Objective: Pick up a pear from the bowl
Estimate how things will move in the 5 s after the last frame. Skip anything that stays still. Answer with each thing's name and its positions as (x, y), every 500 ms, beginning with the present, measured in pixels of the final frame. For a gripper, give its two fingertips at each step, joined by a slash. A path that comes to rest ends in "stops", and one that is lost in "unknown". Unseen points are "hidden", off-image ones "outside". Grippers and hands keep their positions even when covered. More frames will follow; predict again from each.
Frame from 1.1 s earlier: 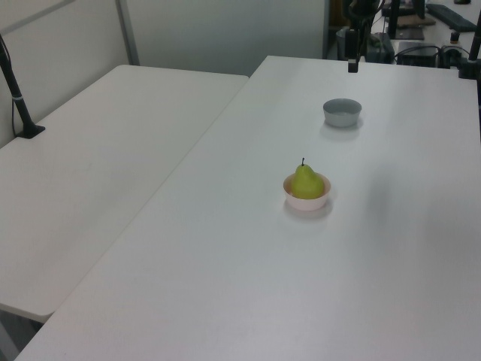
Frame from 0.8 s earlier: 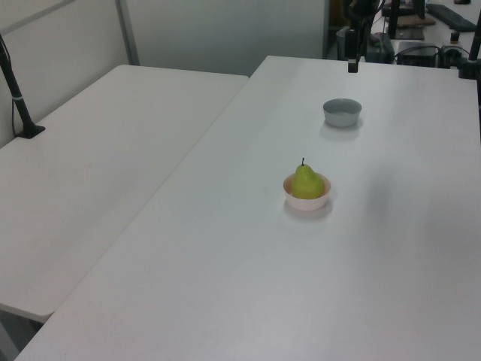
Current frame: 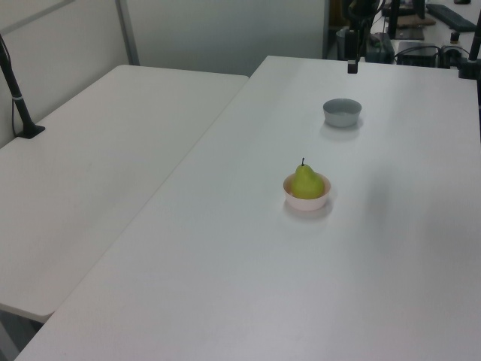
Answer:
green pear: (307, 184) (307, 184) (307, 184) (307, 184) (307, 184) (307, 184) (307, 184) (309, 183) (308, 181) (314, 154) (322, 116)
gripper: (361, 58)/(353, 73) (345, 78)/(342, 95) (327, 113)/(325, 132) (319, 144)/(318, 164) (313, 160)/(312, 181) (311, 168)/(311, 189) (309, 173)/(310, 195) (309, 174)/(310, 194) (309, 176)/(310, 193) (315, 150)/(315, 167) (323, 112)/(322, 127)

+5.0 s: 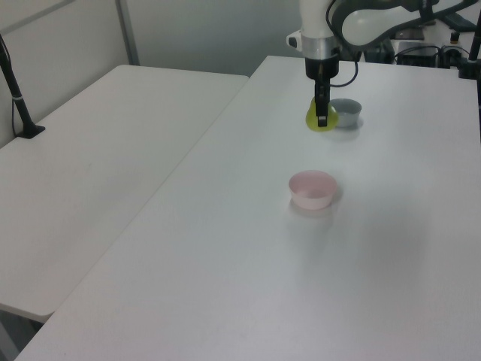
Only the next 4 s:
green pear: (322, 116) (326, 101) (322, 119) (319, 140) (317, 144) stops
gripper: (323, 112)/(322, 127) (330, 91)/(327, 105) (325, 117)/(322, 131) (321, 136)/(319, 150) (321, 132)/(318, 150) (326, 103)/(321, 121) (338, 76)/(328, 93) (353, 60)/(343, 75) (354, 58)/(344, 73)

